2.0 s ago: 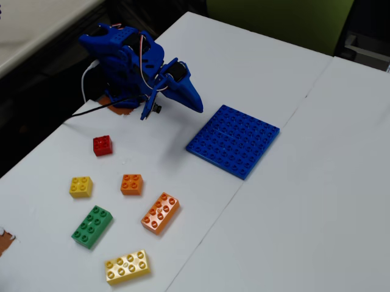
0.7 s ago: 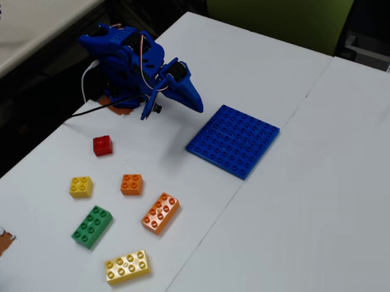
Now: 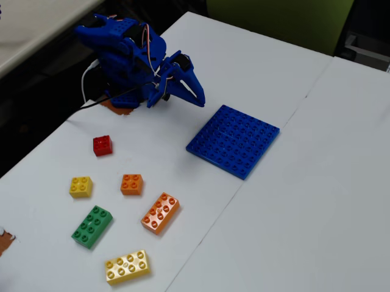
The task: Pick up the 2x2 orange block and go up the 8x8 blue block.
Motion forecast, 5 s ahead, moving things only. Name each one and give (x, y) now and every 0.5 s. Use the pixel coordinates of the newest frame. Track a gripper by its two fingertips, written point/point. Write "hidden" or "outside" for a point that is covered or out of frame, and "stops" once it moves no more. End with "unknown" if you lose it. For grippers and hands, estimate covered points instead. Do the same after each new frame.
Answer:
blue robot gripper: (202, 107)/(204, 104) (199, 97)/(201, 94) (173, 115)/(176, 110) (149, 134)/(153, 127) (132, 161)/(135, 147) (126, 180)/(129, 160) (127, 189)/(130, 168) (128, 197)/(131, 174) (129, 198)/(133, 176) (131, 197)/(134, 179) (132, 194)/(135, 177)

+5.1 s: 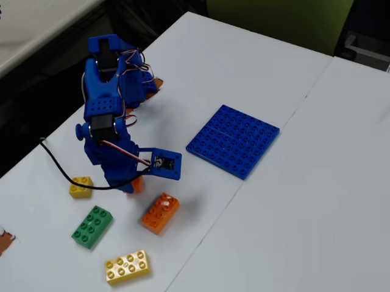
orange 2x2 block: (132, 183) (155, 149) (192, 121) (219, 108) (230, 109) (231, 111) stops
blue robot gripper: (132, 193)/(135, 176) (152, 159)/(158, 141) (187, 130)/(197, 114) (213, 117)/(225, 102) (224, 117)/(236, 103) (226, 119)/(237, 105) stops

